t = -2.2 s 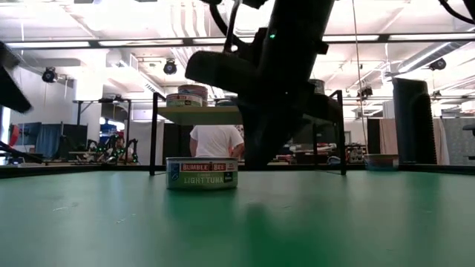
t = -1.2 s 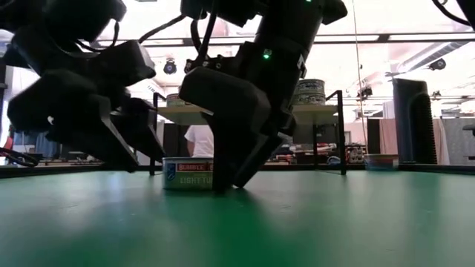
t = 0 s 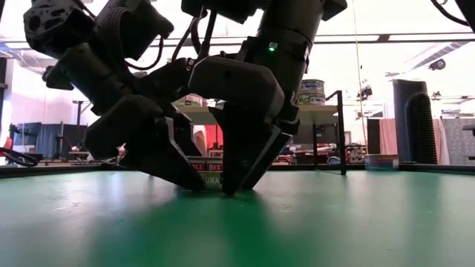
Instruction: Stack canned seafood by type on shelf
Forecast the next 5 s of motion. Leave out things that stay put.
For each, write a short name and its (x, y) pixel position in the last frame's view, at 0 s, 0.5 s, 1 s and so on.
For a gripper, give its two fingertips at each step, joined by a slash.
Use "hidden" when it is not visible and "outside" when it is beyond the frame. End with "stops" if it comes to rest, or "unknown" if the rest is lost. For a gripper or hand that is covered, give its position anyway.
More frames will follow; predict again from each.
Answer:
green Bumble Bee tuna can: (209, 174) (171, 82) (155, 46) (174, 63) (182, 86) stops
robot's left gripper: (211, 177)/(199, 189) (177, 112)/(160, 85) (160, 53)/(156, 36) (170, 70)/(177, 64) (177, 92)/(184, 90) (180, 94)/(181, 91) (180, 95)/(180, 92) (180, 94)/(180, 89) (177, 82)/(175, 76) (170, 65)/(167, 56) (146, 48)/(144, 31)
robot's right gripper: (212, 205)/(229, 199) (222, 141)/(240, 146) (183, 27)/(197, 44) (186, 33)/(190, 39) (191, 60)/(191, 60) (175, 62)/(175, 62) (179, 79)/(179, 79) (184, 88)/(184, 88) (185, 92)/(185, 92) (181, 86)/(181, 86) (191, 69)/(191, 69)

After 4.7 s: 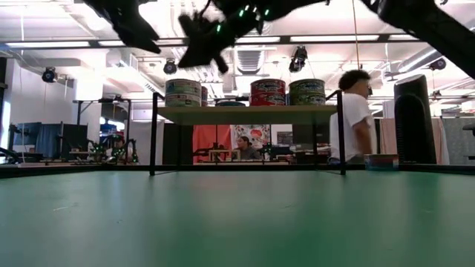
robot's left gripper: (162, 53)/(160, 41) (136, 41)/(130, 17) (107, 22)/outside (50, 10)/outside (76, 63)/outside (64, 84)/(22, 18) (23, 128)/outside (17, 120)/outside (50, 99)/outside (96, 83)/(40, 29) (114, 116)/(78, 70)
robot's right gripper: (178, 69)/(178, 69) (189, 66)/(189, 66) (203, 5)/(203, 5) outside outside outside outside outside outside outside outside

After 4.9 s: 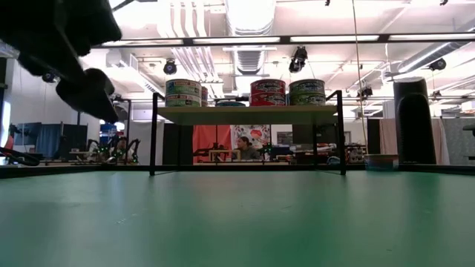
robot's left gripper: (112, 120)/(79, 81) (116, 98)/(74, 42) (83, 109)/(5, 53) (76, 134)/outside (103, 119)/outside (185, 126)/(112, 106) (212, 188)/(177, 179) (216, 183)/(199, 163) (196, 195)/(173, 178) (212, 185)/(198, 173) (278, 200)/(294, 194)
robot's right gripper: outside outside outside outside (441, 158)/(440, 158) (451, 161)/(426, 157) outside/(458, 174) outside outside (436, 171)/(385, 167) (341, 190)/(333, 179)

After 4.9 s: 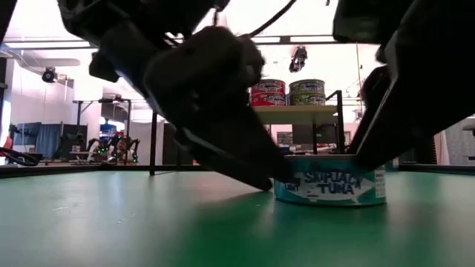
teal skipjack tuna can: (330, 180) (333, 182) (336, 183) (338, 184) (339, 184) (342, 185) (304, 125) (260, 56) (228, 22) (225, 47) (231, 76)
robot's left gripper: (263, 196)/(277, 186) (303, 194)/(325, 190) (231, 179)/(225, 179) (256, 189)/(271, 189) (258, 189)/(274, 188) (263, 183)/(281, 181) (252, 176)/(269, 176) (187, 54)/(189, 39) (168, 13)/outside (188, 40)/(196, 24) (201, 55)/(211, 45)
robot's right gripper: (348, 186)/(342, 178) (345, 209)/(330, 192) (353, 220)/(329, 196) (339, 204)/(318, 189) (318, 209)/(317, 202) (301, 206)/(298, 195) (297, 193)/(299, 191) (279, 46)/(283, 85) (214, 13)/(225, 39) (228, 52)/(233, 59) (226, 72)/(232, 78)

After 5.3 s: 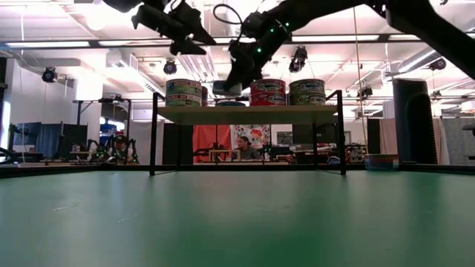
teal skipjack tuna can: (227, 88) (228, 96) stops
robot's left gripper: (208, 52)/(216, 43) (213, 55)/(221, 46) (220, 61)/(227, 52) (223, 74)/(227, 68) (229, 79)/(229, 78) (231, 82)/(231, 82) (231, 89)/(231, 89) (227, 94)/(227, 94) (233, 80)/(233, 80) (234, 96)/(234, 96) (233, 96)/(233, 96)
robot's right gripper: (223, 87)/(230, 91) (224, 96)/(232, 102) (228, 99)/(235, 105) (228, 99)/(236, 105) (227, 98)/(235, 105) (225, 98)/(234, 105) (226, 98)/(234, 106) (227, 99)/(235, 106) stops

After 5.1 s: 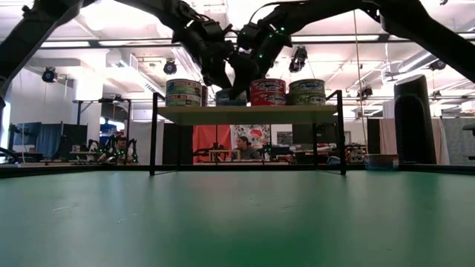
robot's left gripper: (233, 92)/(233, 92) (234, 96)/(234, 96) (228, 103)/(228, 103) (233, 98)/(233, 98) (233, 72)/(233, 72) (226, 41)/(226, 41) (225, 40)/(225, 40) outside outside outside outside
robot's right gripper: (229, 99)/(236, 106) (229, 99)/(237, 106) (235, 95)/(243, 105) (241, 71)/(249, 82) (260, 69)/(264, 81) (266, 89)/(265, 96) (266, 89)/(265, 94) (275, 44)/(286, 51) (315, 13)/(325, 15) (332, 52)/(336, 53) (363, 109)/(365, 110)

